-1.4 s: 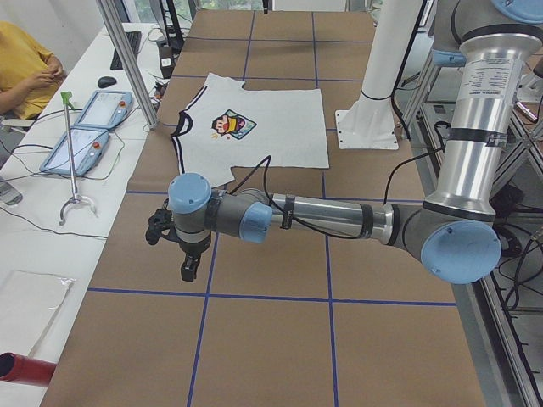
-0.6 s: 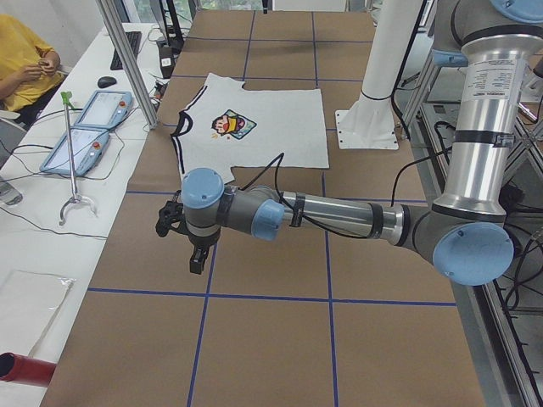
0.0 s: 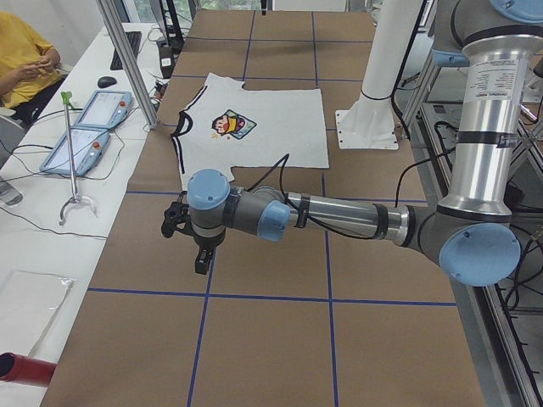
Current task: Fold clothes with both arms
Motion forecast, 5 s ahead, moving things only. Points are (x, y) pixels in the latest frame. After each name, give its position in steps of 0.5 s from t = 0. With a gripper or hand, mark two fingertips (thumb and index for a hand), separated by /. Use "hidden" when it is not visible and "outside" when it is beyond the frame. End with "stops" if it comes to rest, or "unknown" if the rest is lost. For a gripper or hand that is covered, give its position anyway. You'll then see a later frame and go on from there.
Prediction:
hand on the left: (39, 64)/(47, 70) (39, 65)/(46, 71) (38, 66)/(46, 72) (37, 67)/(45, 72) (36, 67)/(43, 73) (38, 66)/(45, 72) (52, 62)/(59, 68) (61, 60)/(68, 65) (67, 59)/(75, 63) (73, 58)/(81, 61) (73, 58)/(81, 61)
hand on the right: (42, 58)/(42, 66) (42, 58)/(42, 66) (42, 58)/(42, 65) (42, 56)/(42, 64) (41, 53)/(41, 60) (48, 49)/(48, 54) (73, 41)/(80, 42) (82, 41)/(91, 41) (79, 47)/(88, 47) (76, 52)/(85, 53) (76, 52)/(85, 53)
robot's left gripper: (205, 268)/(215, 240) (209, 257)/(219, 229) (194, 238)/(205, 211) (191, 231)/(202, 205) (193, 228)/(204, 202) (192, 225)/(204, 199) (192, 224)/(204, 198) (192, 222)/(205, 197) (192, 220)/(205, 195) (195, 223)/(207, 197) (196, 224)/(208, 198)
robot's right gripper: (264, 16)/(263, 10) (262, 17)/(262, 11) (261, 20)/(261, 14) (257, 26)/(258, 19) (238, 44)/(239, 37) (221, 64)/(224, 58) (212, 73)/(215, 67) (209, 76)/(212, 70) (209, 77)/(211, 73) (208, 74)/(208, 74) (208, 80)/(208, 80)

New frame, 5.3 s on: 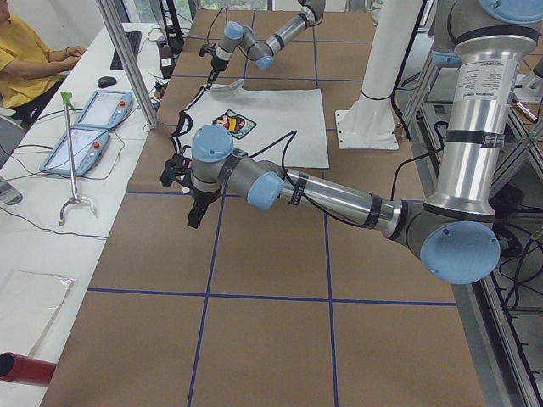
hand on the left: (73, 58)/(81, 61) (72, 61)/(79, 63) (71, 64)/(77, 66) (70, 65)/(76, 67) (70, 65)/(76, 67) (69, 65)/(75, 65) (67, 67)/(73, 67) (64, 70)/(70, 71) stops
hand on the right: (76, 52)/(85, 53) (77, 54)/(84, 56) (78, 56)/(83, 59) (79, 58)/(83, 60) (79, 58)/(83, 60) (71, 59)/(76, 63) (66, 61)/(71, 66) (63, 63)/(67, 69) stops
robot's left gripper: (196, 223)/(208, 198) (196, 222)/(208, 197) (196, 223)/(208, 197) (198, 224)/(211, 200) (194, 217)/(206, 194) (192, 209)/(199, 188) (187, 199)/(191, 180) (185, 193)/(188, 179) (186, 194)/(188, 185) (188, 194)/(190, 187) (188, 186)/(188, 186)
robot's right gripper: (208, 89)/(208, 89) (203, 98)/(203, 98) (202, 99)/(202, 99) (201, 99)/(201, 98) (198, 97)/(203, 90) (211, 89)/(216, 82) (218, 84)/(223, 78) stops

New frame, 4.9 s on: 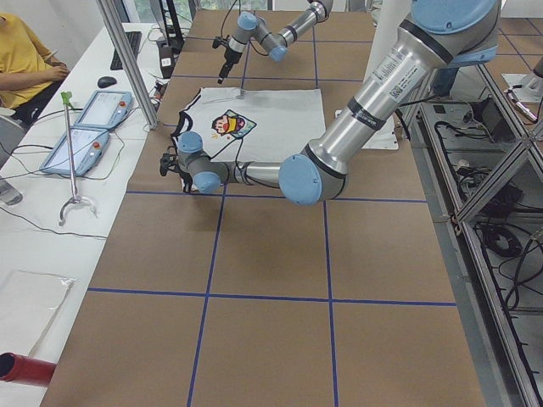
hand on the right: (59, 65)/(65, 70) (59, 66)/(65, 71) (59, 66)/(65, 71) (60, 68)/(65, 74) (62, 72)/(65, 77) (62, 71)/(64, 77) (62, 70)/(63, 76) (63, 64)/(62, 70) (64, 56)/(62, 62) (68, 52)/(65, 58) (77, 55)/(74, 63)
robot's left gripper: (189, 189)/(189, 188) (187, 167)/(187, 167) (194, 149)/(194, 148) (192, 148)/(192, 148) (191, 147)/(191, 143) (200, 140)/(201, 126) (222, 136)/(223, 121) (236, 138)/(237, 122) (238, 139)/(239, 123) stops
robot's right gripper: (220, 84)/(225, 78) (220, 84)/(225, 78) (220, 84)/(225, 78) (220, 85)/(226, 78) (221, 85)/(226, 78) (224, 84)/(229, 78) (244, 82)/(250, 78) (269, 81)/(277, 76) (289, 82)/(299, 77) (306, 91)/(315, 85) (311, 94)/(321, 89)

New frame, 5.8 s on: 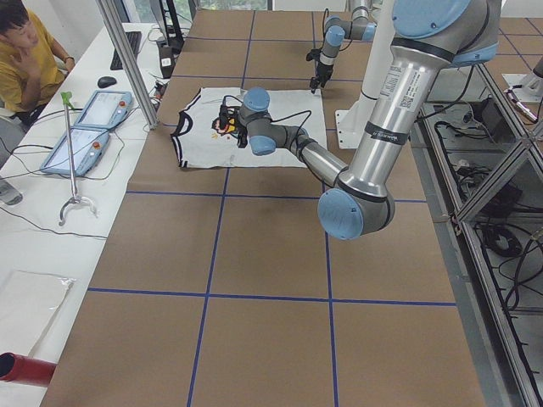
hand on the left: (20, 48)/(12, 56) (18, 50)/(9, 56) (16, 52)/(6, 55) (15, 53)/(4, 55) (19, 55)/(9, 57) (40, 72)/(44, 75) (53, 81)/(60, 85) (58, 73)/(65, 77) (56, 43)/(64, 44) (58, 41)/(58, 38) (59, 39)/(52, 32)
robot's left gripper: (239, 144)/(239, 128) (239, 145)/(240, 128) (239, 145)/(240, 128) (252, 139)/(251, 122) (284, 146)/(280, 131) (312, 157)/(305, 144) (325, 165)/(316, 154) (330, 168)/(322, 157) (330, 169)/(322, 159) (328, 169)/(323, 163) (326, 166)/(326, 165)

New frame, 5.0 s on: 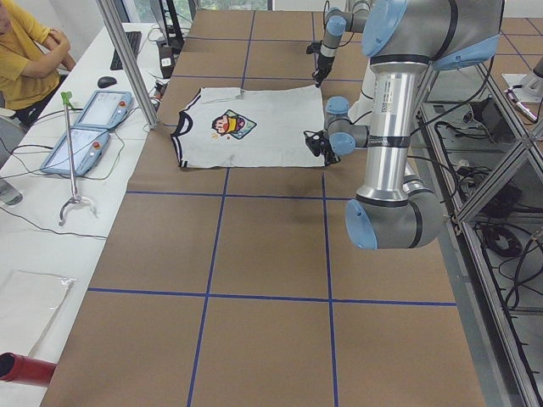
white printed T-shirt: (254, 128) (255, 128) (250, 128) (246, 129) (240, 129) (231, 129) (226, 129) stops
hand on the left: (59, 39)/(52, 31) (34, 26)/(26, 20) (24, 27)/(17, 20) (14, 27)/(7, 21) (7, 29)/(1, 23) (5, 34)/(0, 29) (5, 39)/(0, 35) (6, 45)/(0, 42) stops
hand on the right: (66, 64)/(69, 70) (51, 84)/(54, 92) outside outside outside outside outside outside outside outside outside
robot's left gripper: (326, 165)/(326, 165) (332, 160)/(332, 160) (334, 155)/(333, 155) (306, 146)/(305, 146) (262, 147)/(262, 146) (229, 154)/(229, 153) (213, 155)/(213, 155) (205, 163)/(205, 163) (200, 165)/(200, 165) stops
robot's right gripper: (317, 88)/(318, 88) (320, 84)/(320, 84) (321, 82)/(322, 82) (306, 79)/(307, 78) (277, 77)/(277, 77) (245, 72)/(245, 72) (224, 77)/(224, 77) (216, 85)/(217, 85) stops

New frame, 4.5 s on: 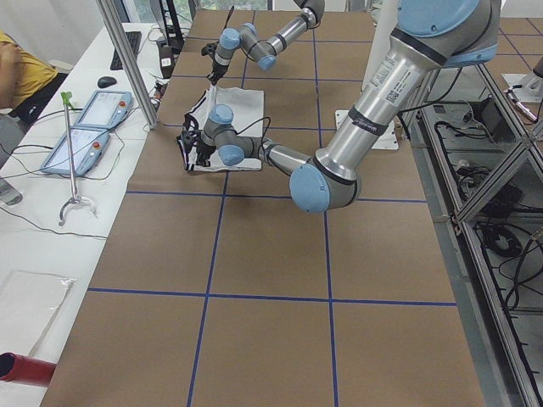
white printed T-shirt: (224, 130) (224, 130) (224, 130) (224, 130) (224, 130) (224, 130) (224, 130) (224, 130) (225, 130) (240, 125) (257, 120)
robot's left gripper: (198, 164)/(198, 164) (197, 164)/(197, 164) (195, 166)/(195, 165) (190, 167)/(189, 163) (189, 164)/(188, 158) (189, 164)/(188, 156) (190, 162)/(189, 154) (190, 160)/(188, 153) (189, 159)/(188, 151) (192, 150)/(191, 142) (216, 138)/(214, 129)
robot's right gripper: (214, 85)/(214, 85) (214, 86)/(214, 85) (214, 86)/(215, 85) (211, 85)/(216, 82) (232, 85)/(239, 81) (250, 90)/(258, 86) (253, 94)/(261, 90) (255, 95)/(262, 92) (260, 93)/(260, 93) (276, 87)/(276, 87) (319, 85)/(320, 85)

